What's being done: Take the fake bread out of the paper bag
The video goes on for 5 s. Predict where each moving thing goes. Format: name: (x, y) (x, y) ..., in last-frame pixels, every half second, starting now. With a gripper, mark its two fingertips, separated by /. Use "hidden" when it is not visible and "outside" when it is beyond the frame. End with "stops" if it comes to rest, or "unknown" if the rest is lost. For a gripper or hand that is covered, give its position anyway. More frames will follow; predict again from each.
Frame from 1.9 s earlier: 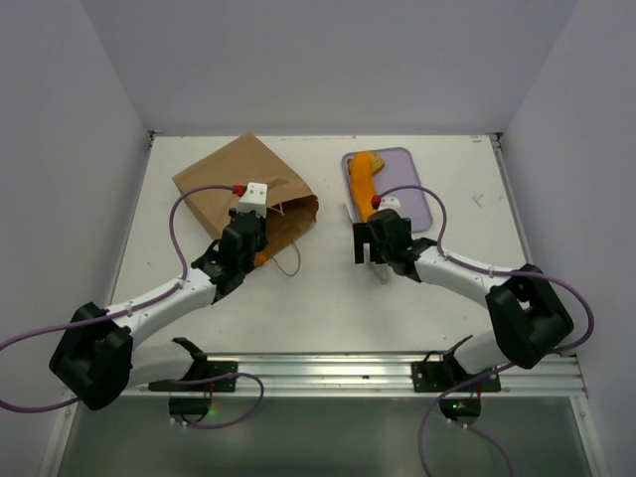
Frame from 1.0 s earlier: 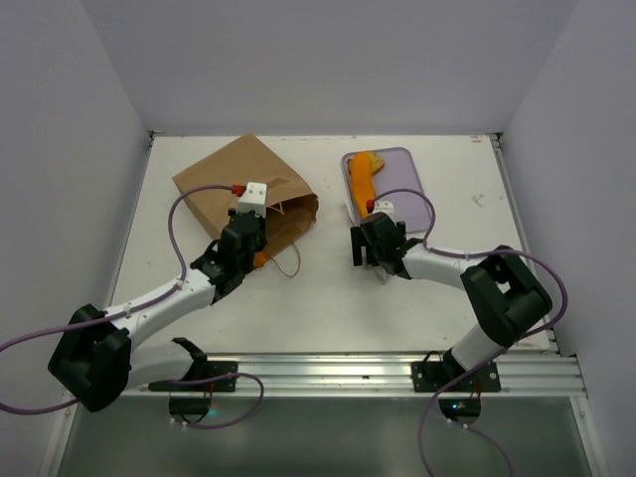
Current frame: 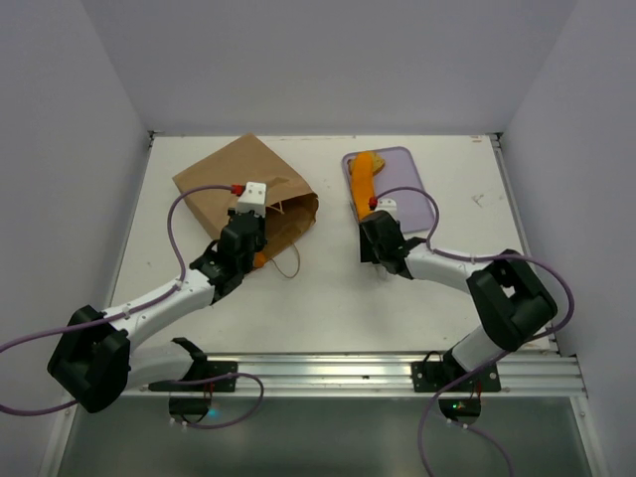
metal tongs: (370, 241) (371, 229) (372, 215) (374, 211) (366, 238) (354, 259) (332, 271) (309, 268) (290, 265) (281, 266) (279, 267)
robot's right gripper: (366, 250)/(385, 249) (368, 242)/(386, 241) (368, 229)/(387, 228) (371, 226)/(391, 225) (365, 248)/(383, 246) (356, 273)/(371, 269) (337, 290)/(351, 284) (309, 279)/(322, 272) (292, 277)/(306, 270) (286, 277)/(300, 271) (285, 278)/(296, 273)

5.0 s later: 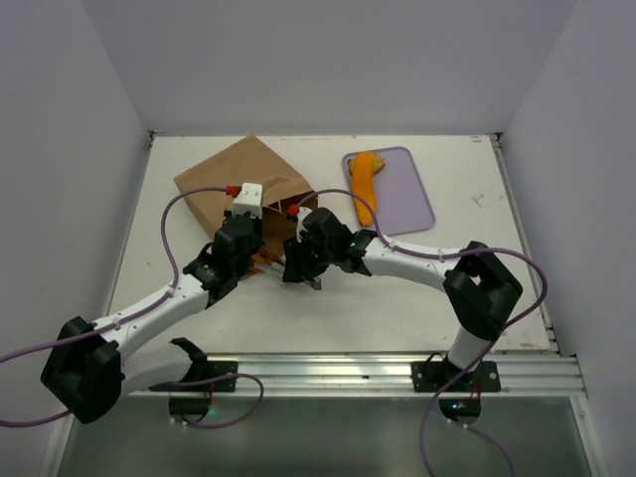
metal tongs: (278, 267) (290, 271) (310, 281) (344, 291) (373, 291) (398, 278) (419, 247) (419, 213) (421, 181) (409, 168) (401, 178)
pointed baguette: (229, 244) (236, 245) (253, 251) (284, 257) (313, 254) (338, 243) (374, 203) (389, 167) (409, 139) (399, 130) (391, 141)
robot's right gripper: (285, 278)/(296, 273) (295, 281)/(305, 276) (315, 292)/(325, 286) (345, 303)/(356, 297) (373, 303)/(386, 298) (398, 294)/(411, 289) (426, 261)/(441, 257) (413, 225)/(431, 221) (417, 190)/(434, 189) (402, 176)/(418, 176) (394, 188)/(409, 188)

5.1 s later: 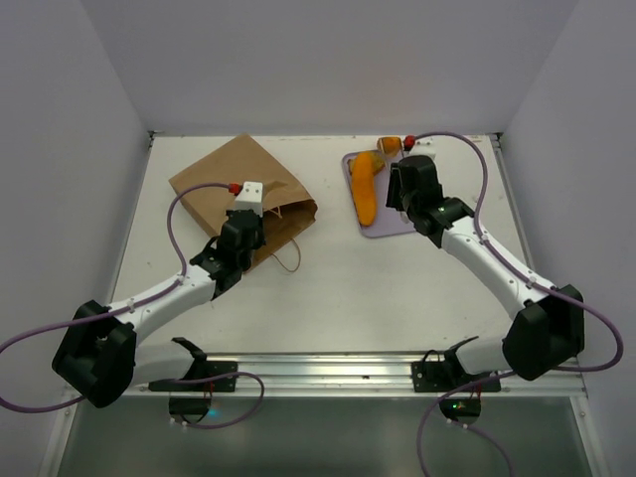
metal tongs: (399, 183) (401, 216) (403, 240) (403, 245) (403, 245) (402, 244) (401, 243) (403, 245) (403, 250) (383, 259) (347, 270)
pointed baguette: (390, 147) (388, 168) (390, 183) (392, 186) (392, 186) (392, 186) (395, 188) (399, 190) stops
robot's right gripper: (393, 192)/(408, 192) (396, 225)/(410, 226) (398, 257)/(411, 259) (398, 258)/(411, 259) (398, 258)/(411, 259) (397, 258)/(412, 259) (394, 258)/(412, 259) (395, 259)/(412, 261) (399, 261)/(416, 262) (390, 268)/(406, 268) (349, 283)/(364, 279)

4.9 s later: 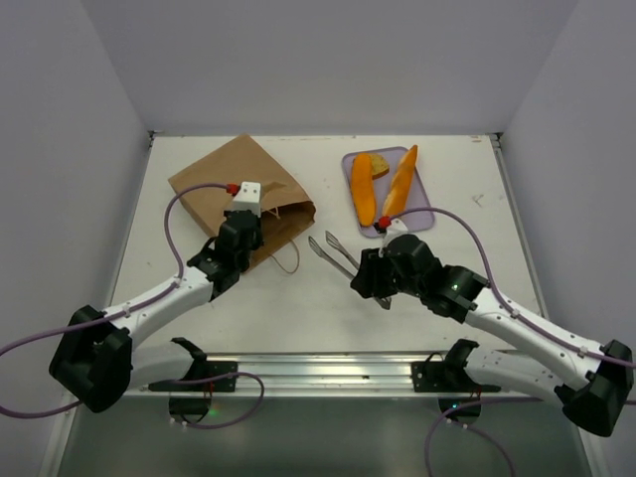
metal tongs: (351, 269) (319, 272) (294, 260) (278, 256) (270, 255) (263, 256) (267, 254) (293, 260) (314, 267) (323, 270) (323, 270)
twisted bread loaf: hidden hidden hidden hidden hidden hidden hidden (241, 221) (259, 228) (267, 232) (267, 232)
robot's right gripper: (352, 283)/(366, 280) (321, 286)/(334, 281) (293, 273)/(306, 269) (277, 272)/(290, 270) (273, 268)/(285, 268) (267, 270)/(276, 271) (270, 268)/(279, 269) (295, 271)/(303, 272) (323, 276)/(331, 276) (327, 285)/(336, 285) (328, 285)/(336, 284)

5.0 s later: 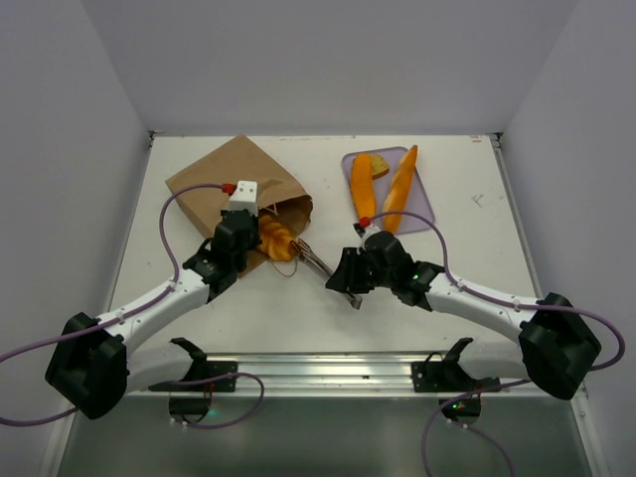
metal tongs: (323, 270) (324, 271) (324, 270) (329, 268) (325, 261) (316, 251) (309, 246) (304, 243) (303, 243) (308, 247) (328, 262)
twisted bread loaf: (267, 232) (267, 232) (267, 232) (269, 232) (270, 232) (270, 232) (270, 233) (269, 233) (268, 233) (268, 240) (281, 249)
robot's right gripper: (328, 284)/(336, 284) (326, 285)/(337, 284) (326, 284)/(337, 283) (329, 281)/(341, 281) (329, 275)/(342, 275) (321, 261)/(333, 261) (315, 259)/(328, 257) (309, 258)/(322, 256) (310, 258)/(320, 257) (313, 256)/(321, 255) (333, 275)/(341, 273)

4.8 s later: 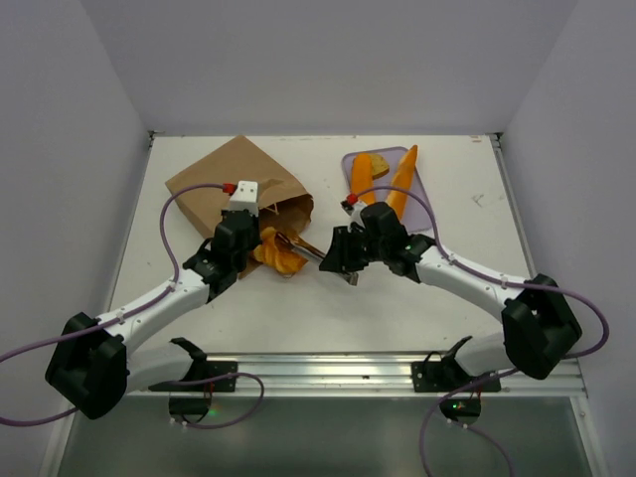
metal tongs: (317, 257) (343, 267) (375, 274) (390, 250) (404, 225) (404, 202) (399, 195) stops
twisted bread loaf: (271, 247) (292, 250) (328, 254) (349, 225) (370, 195) (379, 174) stops
robot's right gripper: (321, 267)/(329, 265) (347, 278)/(356, 276) (378, 286)/(387, 285) (395, 266)/(405, 266) (406, 234)/(416, 236) (402, 212)/(412, 214) (394, 202)/(404, 205) (393, 206)/(404, 210) stops

